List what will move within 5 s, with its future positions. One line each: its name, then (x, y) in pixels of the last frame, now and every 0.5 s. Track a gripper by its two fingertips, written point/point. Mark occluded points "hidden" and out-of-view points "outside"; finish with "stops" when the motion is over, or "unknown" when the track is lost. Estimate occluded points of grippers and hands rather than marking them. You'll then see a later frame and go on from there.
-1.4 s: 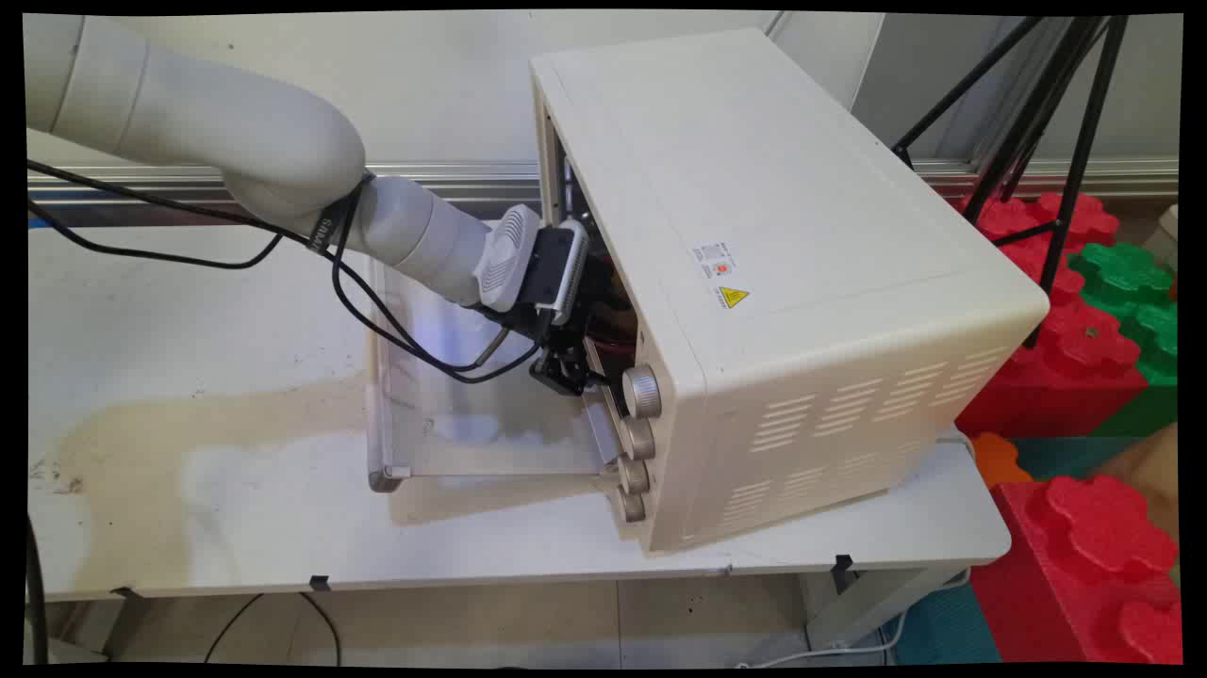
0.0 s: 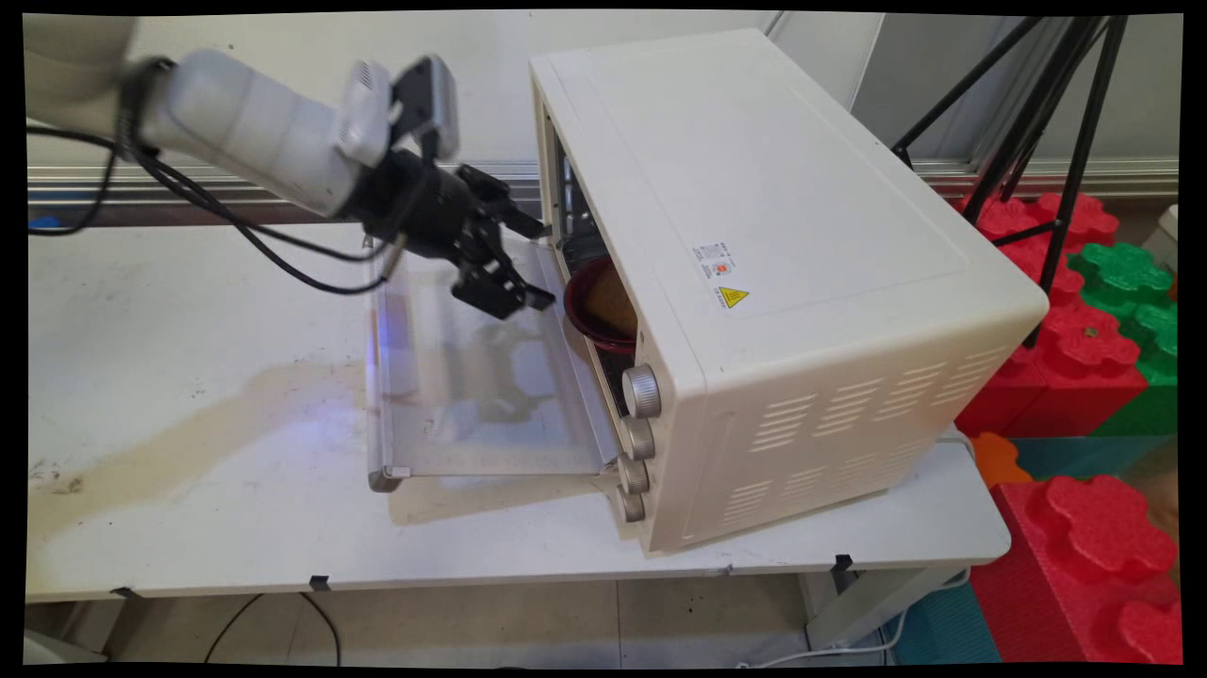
black two-finger gripper: (553, 301)/(545, 232) (498, 259)/(481, 194) (403, 261)/(391, 197) (310, 303)/(310, 233) (283, 337)/(286, 266) (290, 364)/(290, 295) (296, 392)/(294, 324) (324, 383)/(323, 340) (351, 374)/(352, 355) (372, 362)/(373, 352) (388, 346)/(389, 337)

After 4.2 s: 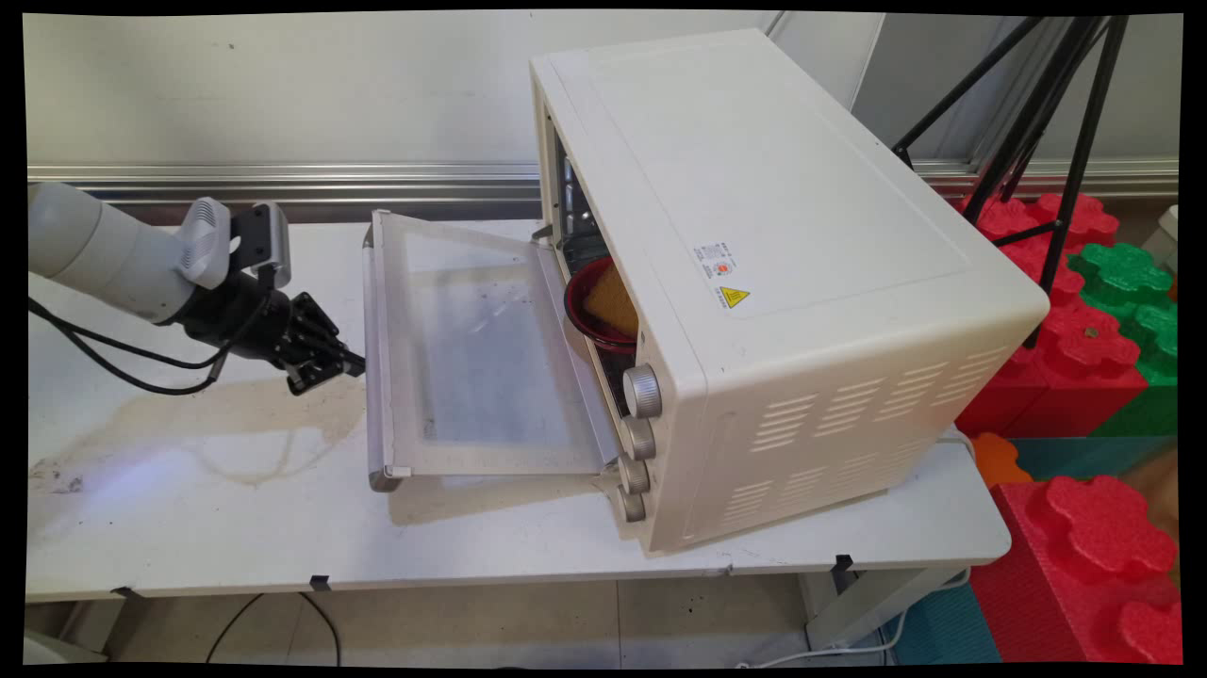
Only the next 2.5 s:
glass oven door with handle: (475, 350) (478, 341) (481, 332) (488, 321) (504, 305) (517, 292)
black two-finger gripper: (362, 371)/(364, 362) (378, 355)/(380, 346) (395, 340)/(395, 330) (413, 319)/(413, 310) (434, 286)/(434, 278) (451, 260)/(451, 252)

